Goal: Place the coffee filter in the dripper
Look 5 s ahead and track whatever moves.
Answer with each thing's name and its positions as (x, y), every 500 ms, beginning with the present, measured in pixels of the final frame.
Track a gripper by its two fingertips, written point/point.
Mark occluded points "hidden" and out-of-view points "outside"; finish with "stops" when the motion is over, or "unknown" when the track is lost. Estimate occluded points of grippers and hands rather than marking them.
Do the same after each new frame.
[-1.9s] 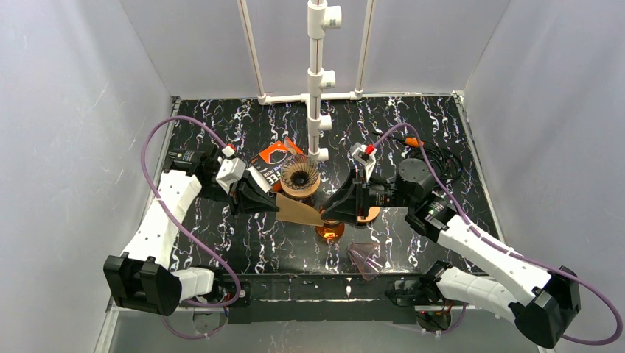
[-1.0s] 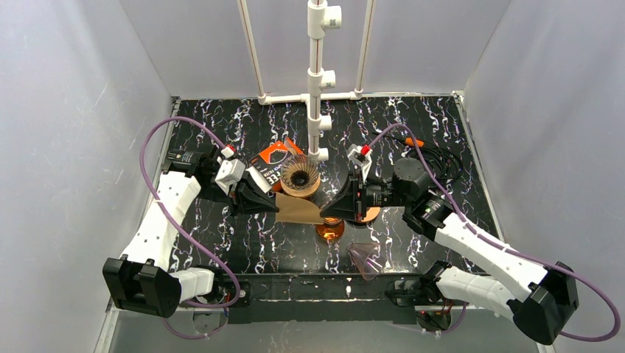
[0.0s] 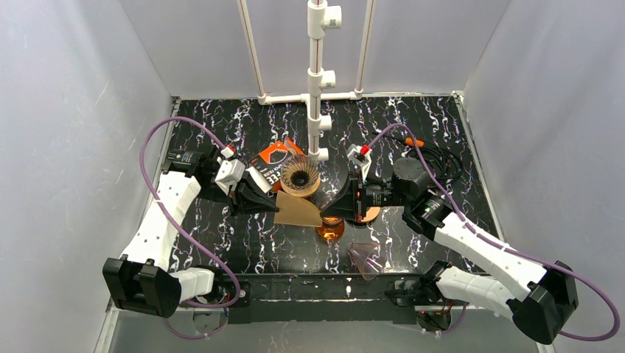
brown paper coffee filter: (296, 211) (300, 231) (303, 247) stops
robot's left gripper: (280, 207)/(279, 209) (281, 188)/(274, 222) (276, 189)/(271, 224) (253, 169)/(257, 200) (250, 161)/(252, 187) (238, 156)/(241, 171) (239, 161)/(242, 171) (289, 228)/(288, 244) (248, 196)/(277, 203) (260, 245)/(282, 239) (280, 251)/(297, 252)
robot's right gripper: (320, 212)/(320, 212) (319, 208)/(319, 208) (322, 204)/(323, 203) (326, 202)/(330, 199) (320, 205)/(333, 191) (320, 206)/(332, 191) (320, 205)/(332, 190) (319, 206)/(332, 191) (323, 203)/(339, 189) (331, 195)/(351, 184) (336, 195)/(358, 187)

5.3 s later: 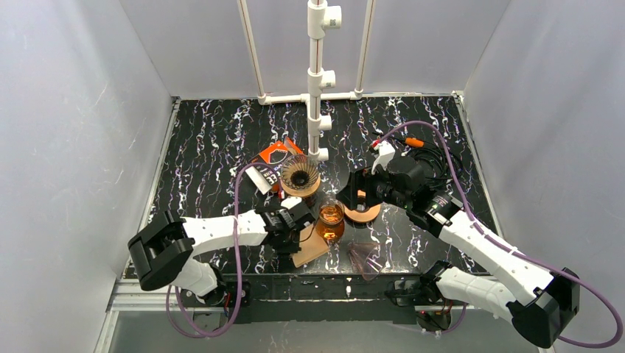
brown paper coffee filter: (308, 247) (299, 245) (281, 228) (299, 246) (312, 261) (312, 261) (313, 262) (317, 265) (321, 267) stops
robot's left gripper: (290, 249)/(293, 249) (283, 244)/(284, 244) (278, 224)/(279, 224) (268, 181)/(269, 182) (278, 170)/(290, 179) (279, 239)/(299, 251) (291, 250)/(309, 259) (306, 250)/(308, 251) (301, 247)/(302, 247) (292, 250)/(310, 262) (303, 250)/(322, 266)
robot's right gripper: (337, 194)/(360, 187) (338, 194)/(361, 186) (338, 193)/(360, 186) (336, 184)/(357, 178) (334, 183)/(356, 177) (340, 184)/(362, 180) (345, 181)/(366, 179) (347, 179)/(368, 178) (349, 178)/(370, 177) (349, 182)/(369, 181) (350, 183)/(370, 182)

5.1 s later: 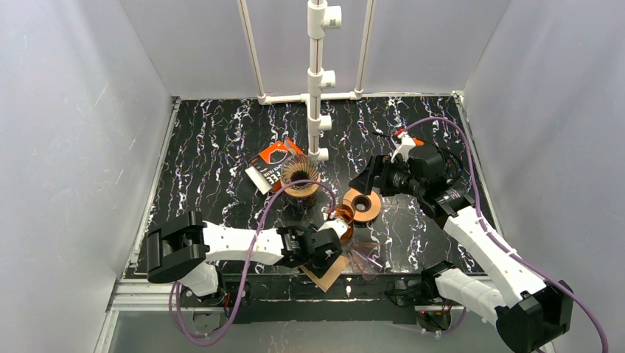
brown paper coffee filter: (323, 270) (319, 267) (308, 226) (306, 196) (312, 188) (313, 178) (318, 171) (318, 160) (316, 152) (314, 148) (311, 147)
robot's left gripper: (308, 253)/(322, 266) (314, 262)/(315, 263) (289, 229)/(290, 229) (306, 193)/(306, 194) (309, 186)/(310, 187) (307, 182)/(308, 182) (277, 175)/(305, 183) (291, 189)/(309, 187) (312, 169)/(322, 170) (320, 155)/(326, 158) (319, 159)/(320, 160)
robot's right gripper: (351, 182)/(371, 182) (351, 182)/(371, 182) (343, 183)/(359, 180) (317, 198)/(327, 189) (313, 178)/(321, 171) (320, 163)/(320, 163) (326, 158)/(326, 158) (331, 148)/(331, 148) (330, 137)/(330, 137) stops

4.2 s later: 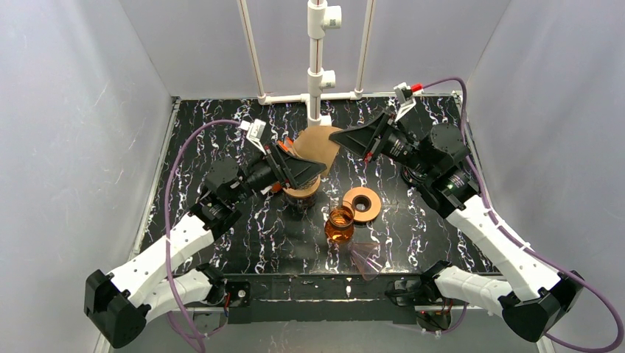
brown paper coffee filter: (315, 148) (312, 148) (306, 149) (303, 176) (300, 203) (301, 213) (305, 221) stops
robot's left gripper: (316, 162)/(325, 164) (321, 153)/(323, 155) (314, 165)/(315, 165) (295, 192)/(296, 194) (294, 202)/(294, 203) (297, 206)/(297, 207) (298, 212)/(298, 214) (300, 222)/(300, 223) stops
robot's right gripper: (331, 133)/(331, 133) (331, 130)/(331, 130) (326, 141)/(334, 136) (333, 160)/(346, 155) (322, 187)/(333, 181) (321, 207)/(329, 194) (314, 222)/(320, 205) (308, 222)/(313, 205) (306, 224)/(310, 206) (303, 225)/(307, 211) (303, 222)/(304, 218)

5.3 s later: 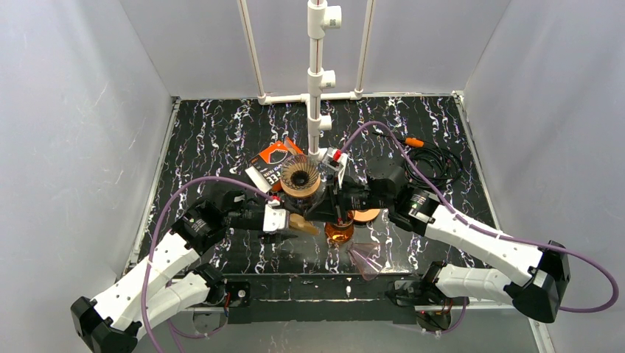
brown paper coffee filter: (302, 225) (293, 224) (288, 223) hidden hidden hidden hidden hidden (275, 195) (310, 171) (308, 171)
robot's left gripper: (300, 213)/(298, 235) (277, 192)/(289, 223) (260, 205)/(287, 213) (277, 227)/(304, 233) (280, 224)/(301, 228) (289, 226)/(296, 227) (281, 229)/(282, 229) (265, 225)/(266, 225) (270, 200)/(272, 200) (309, 178)/(310, 178) (307, 174)/(309, 174)
robot's right gripper: (304, 215)/(304, 215) (311, 193)/(311, 193) (319, 189)/(319, 189) (343, 180)/(344, 180) (343, 182)/(344, 181) (343, 182)/(344, 182) (342, 182)/(344, 182) (340, 184)/(344, 183) (325, 184)/(336, 182) (307, 179)/(318, 175) (307, 172)/(311, 170)

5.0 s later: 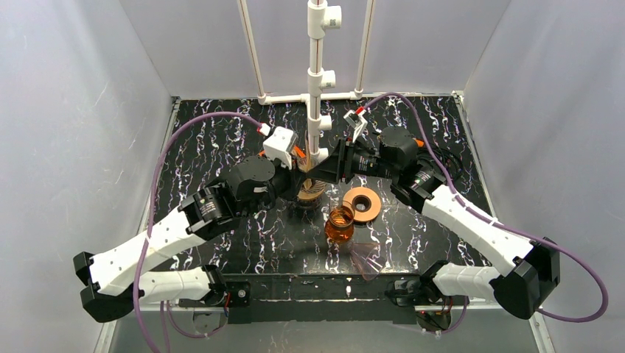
brown paper coffee filter: (308, 171) (305, 171) (314, 169) (320, 168) (322, 171) (319, 176) (312, 177) (308, 176) stops
robot's left gripper: (307, 174)/(309, 174) (308, 178)/(309, 178) (316, 180)/(317, 181) (296, 176)/(321, 187) (300, 167)/(333, 177) (278, 173)/(311, 175) (282, 175)/(314, 176) (291, 177)/(310, 176) (294, 179)/(295, 178) (287, 181)/(288, 181) (293, 180)/(295, 180)
robot's right gripper: (307, 172)/(311, 170) (310, 164)/(319, 163) (309, 167)/(319, 165) (316, 167)/(316, 167) (314, 169)/(314, 169) (317, 177)/(317, 177) (308, 177)/(319, 173) (307, 177)/(317, 173) (311, 176)/(314, 175) (319, 173)/(322, 172) (314, 173)/(332, 168)

